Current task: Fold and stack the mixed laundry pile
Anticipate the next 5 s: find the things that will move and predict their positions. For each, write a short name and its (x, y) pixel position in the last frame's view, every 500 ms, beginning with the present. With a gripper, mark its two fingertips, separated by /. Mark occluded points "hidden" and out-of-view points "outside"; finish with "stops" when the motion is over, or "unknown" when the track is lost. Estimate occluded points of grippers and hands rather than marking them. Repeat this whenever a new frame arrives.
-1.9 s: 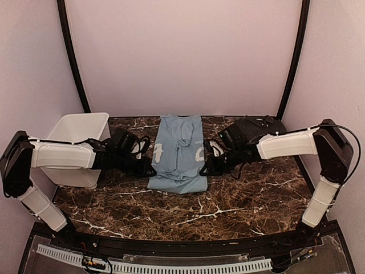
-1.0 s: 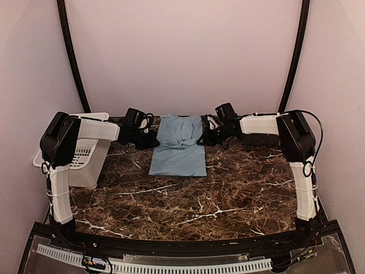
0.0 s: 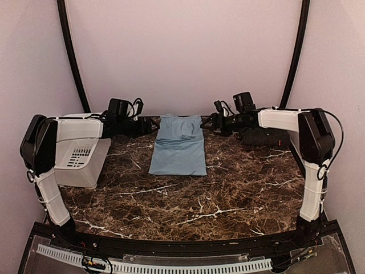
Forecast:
light blue printed T-shirt: (179, 147) (179, 147) (179, 147) (179, 147) (179, 147) (179, 147) (179, 147) (179, 153) (180, 158) (180, 160) (181, 162)
left gripper: (156, 131)/(160, 126) (164, 148)/(174, 142) (162, 140)/(171, 134) (154, 128)/(161, 122) (151, 167)/(155, 163) (152, 175)/(155, 172) (153, 175)/(154, 173) (153, 182)/(153, 180) (151, 181)/(151, 179) (153, 172)/(153, 171) (156, 168)/(156, 166)
right gripper: (205, 129)/(200, 125) (193, 145)/(184, 139) (199, 140)/(191, 133) (205, 126)/(198, 121) (208, 164)/(204, 161) (206, 172)/(202, 169) (204, 173)/(202, 171) (206, 179)/(205, 178) (207, 179)/(207, 177) (207, 171)/(207, 169) (206, 169)/(206, 167)

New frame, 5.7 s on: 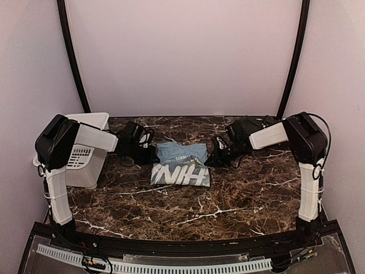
light blue printed T-shirt: (181, 165) (173, 196) (173, 193) (174, 186) (173, 185) (172, 185) (174, 181) (177, 173) stops
left gripper: (159, 162)/(159, 160) (148, 184)/(148, 182) (144, 174)/(144, 172) (144, 163)/(146, 160) (140, 150)/(148, 145) (151, 161)/(162, 155) (161, 165)/(173, 160) (162, 152)/(173, 148) (162, 171)/(174, 167) (158, 180)/(169, 175) (152, 176)/(159, 172)
right gripper: (205, 165)/(205, 163) (204, 193)/(204, 191) (205, 179)/(205, 177) (205, 164)/(203, 161) (211, 151)/(201, 146) (196, 164)/(185, 158) (192, 164)/(181, 158) (201, 149)/(189, 143) (199, 174)/(189, 167) (197, 186)/(189, 180) (196, 183)/(189, 179)

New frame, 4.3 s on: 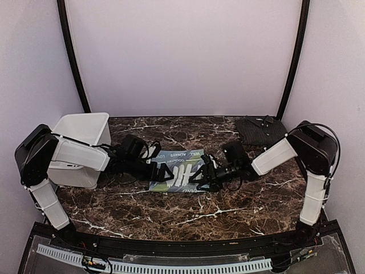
light blue printed T-shirt: (179, 171) (179, 171) (179, 171) (182, 170) (187, 167) (193, 164) (194, 165) (193, 166) (193, 164) (191, 162) (191, 161)
left gripper: (161, 181)/(174, 177) (155, 178)/(164, 174) (148, 175)/(154, 170) (150, 172)/(154, 168) (157, 169)/(161, 166) (165, 166)/(168, 164) (168, 167)/(170, 165) (170, 166)/(171, 164) (171, 159)/(172, 157) (171, 155)/(172, 153) (172, 155)/(173, 154)
right gripper: (198, 188)/(189, 180) (196, 185)/(189, 179) (195, 182)/(190, 178) (198, 174)/(193, 171) (204, 164)/(199, 160) (210, 153)/(206, 149) (204, 167)/(198, 161) (192, 186)/(184, 177) (179, 191)/(171, 182) (174, 185)/(167, 177) (174, 183)/(169, 178)

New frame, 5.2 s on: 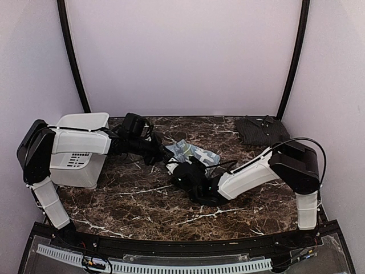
light blue printed T-shirt: (192, 160) (192, 160) (192, 160) (190, 165) (176, 161) (154, 158) (172, 172) (189, 173) (194, 176) stops
left gripper: (173, 156)/(174, 154) (173, 156)/(174, 154) (173, 156)/(175, 154) (157, 150)/(167, 134) (138, 132)/(149, 121) (123, 121)/(132, 113) (121, 120)/(130, 114) (134, 137)/(142, 131) (158, 171)/(165, 166) (162, 172)/(166, 168) (162, 170)/(164, 167)
right gripper: (175, 183)/(171, 178) (171, 181)/(167, 176) (173, 179)/(170, 174) (173, 167)/(170, 164) (169, 153)/(168, 151) (155, 141)/(154, 139) (181, 151)/(180, 149) (205, 150)/(203, 147) (221, 154)/(215, 150) (214, 160)/(209, 157) (212, 157)/(209, 155)

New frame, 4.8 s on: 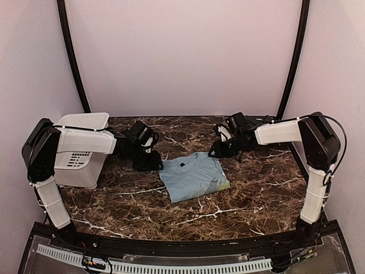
left gripper: (161, 170)/(164, 167) (163, 170)/(165, 168) (166, 166)/(167, 164) (169, 162)/(170, 160) (166, 159)/(171, 155) (173, 172)/(190, 167) (173, 171)/(188, 164) (186, 180)/(202, 173) (200, 190)/(218, 182) (205, 192)/(222, 183) (210, 193)/(226, 184)
right gripper: (212, 157)/(208, 154) (211, 157)/(209, 155) (215, 152)/(214, 150) (218, 156)/(218, 154) (218, 157)/(213, 153) (212, 164)/(199, 158) (222, 165)/(212, 159) (234, 168)/(224, 161) (239, 172)/(229, 165) (238, 175)/(229, 168) (237, 178)/(228, 171)

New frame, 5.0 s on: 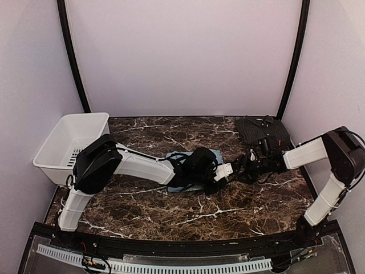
light blue printed T-shirt: (197, 171) (197, 171) (201, 162) (207, 151) (216, 142) (232, 131) (242, 123) (250, 120) (257, 121) (260, 125) (261, 127)
left gripper: (210, 194)/(226, 184) (209, 193)/(226, 184) (206, 191)/(222, 182) (201, 190)/(218, 180) (195, 192)/(210, 183) (190, 195)/(206, 185) (188, 195)/(204, 186) (188, 195)/(204, 185) (188, 194)/(204, 184) (189, 193)/(204, 184) (187, 190)/(201, 181)
right gripper: (237, 179)/(228, 171) (230, 179)/(223, 168) (227, 166)/(221, 158) (225, 149)/(222, 145) (227, 136)/(226, 134) (239, 121)/(237, 119) (244, 112)/(243, 110) (257, 109)/(255, 107) (267, 113)/(265, 111) (271, 123)/(270, 121) (276, 120)/(273, 116)

